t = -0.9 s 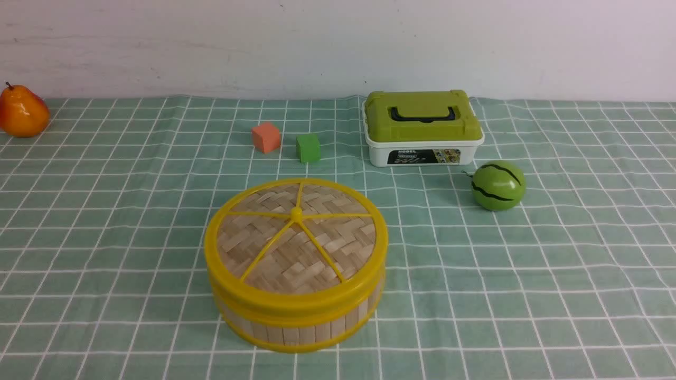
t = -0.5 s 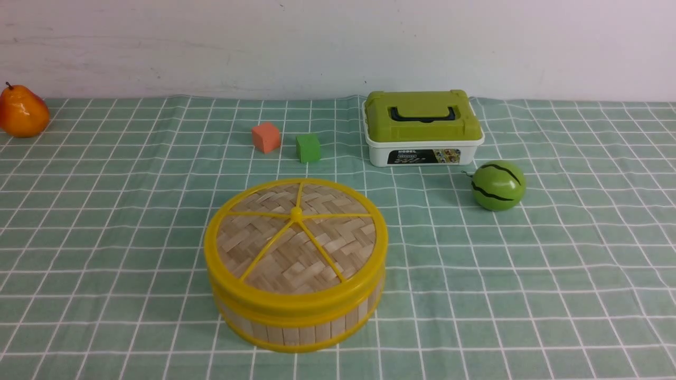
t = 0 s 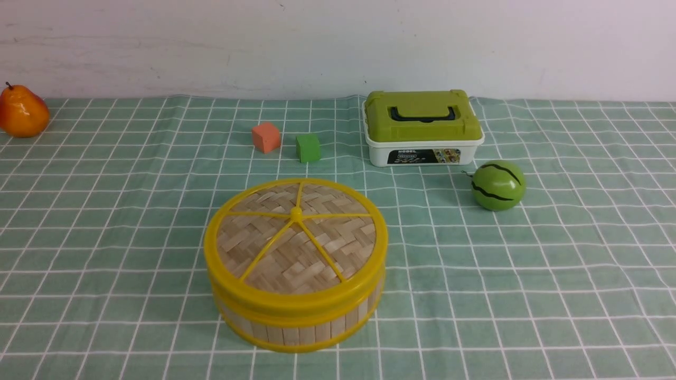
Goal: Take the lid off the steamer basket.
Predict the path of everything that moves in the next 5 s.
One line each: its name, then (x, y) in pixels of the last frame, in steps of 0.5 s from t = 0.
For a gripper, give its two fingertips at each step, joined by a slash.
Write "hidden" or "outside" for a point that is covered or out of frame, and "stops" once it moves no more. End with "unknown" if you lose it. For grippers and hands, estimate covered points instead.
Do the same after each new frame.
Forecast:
yellow-rimmed woven steamer lid: (296, 249) (296, 249) (296, 249) (296, 249) (296, 249) (296, 249) (296, 249) (296, 249) (297, 247) (300, 236) (431, 236)
robot's right gripper: outside outside outside outside outside outside (487, 181)/(489, 179) (303, 193)/(326, 175) (277, 216)/(302, 201) (288, 208)/(295, 204) (411, 95)/(419, 90)

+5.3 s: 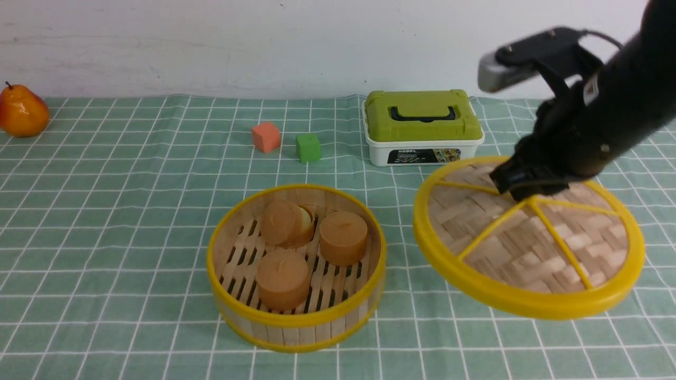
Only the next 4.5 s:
yellow-rimmed woven steamer lid: (529, 237) (499, 288) (490, 297) stops
robot's right gripper: (511, 187)/(519, 183) (485, 253)/(493, 250) (503, 213)/(531, 204) outside outside outside outside outside stops

